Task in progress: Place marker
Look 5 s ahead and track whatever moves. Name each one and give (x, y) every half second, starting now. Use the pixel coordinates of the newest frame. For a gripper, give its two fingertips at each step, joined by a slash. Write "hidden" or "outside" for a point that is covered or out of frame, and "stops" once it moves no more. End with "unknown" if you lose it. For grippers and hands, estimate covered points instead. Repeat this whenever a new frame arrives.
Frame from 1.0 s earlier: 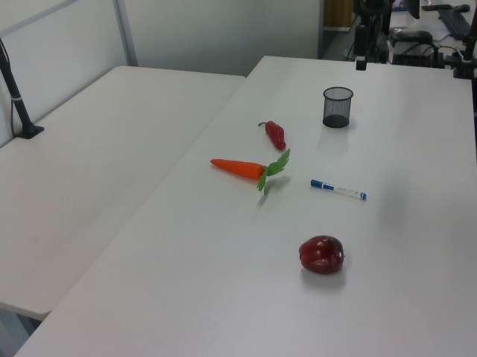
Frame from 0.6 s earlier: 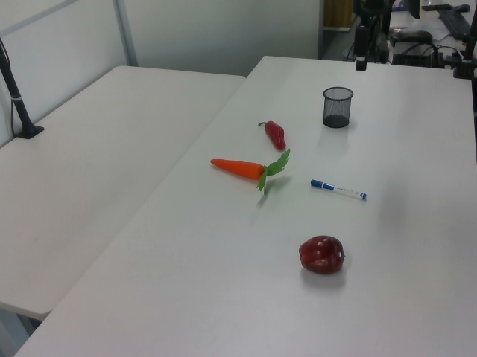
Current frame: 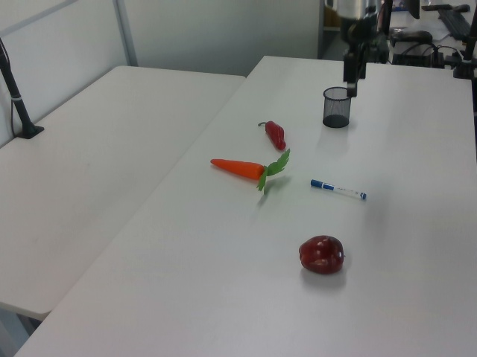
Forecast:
blue and white marker: (338, 190) (338, 190) (338, 190) (338, 190) (338, 189) (337, 186) (336, 158) (332, 109) (336, 67) (330, 58) (326, 77)
gripper: (361, 78)/(353, 94) (347, 120)/(339, 138) (335, 154)/(327, 173) (329, 176)/(323, 190) (327, 185)/(325, 190) (325, 185)/(323, 188) (323, 161)/(322, 164) (322, 105)/(319, 108) (328, 63)/(325, 65) (324, 50)/(321, 52) (320, 72)/(317, 75)

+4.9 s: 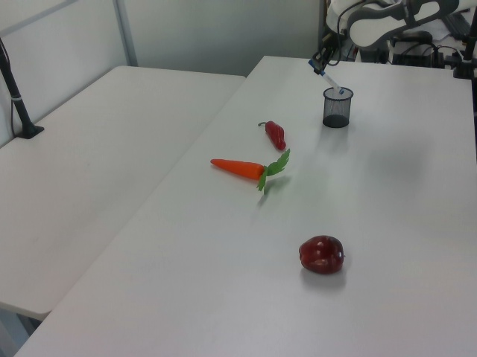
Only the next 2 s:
blue and white marker: (326, 77) (326, 84) (334, 101) stops
gripper: (321, 70)/(318, 72) (320, 76)/(317, 79) (325, 71)/(313, 81) (321, 73)/(304, 86) (320, 80)/(306, 97)

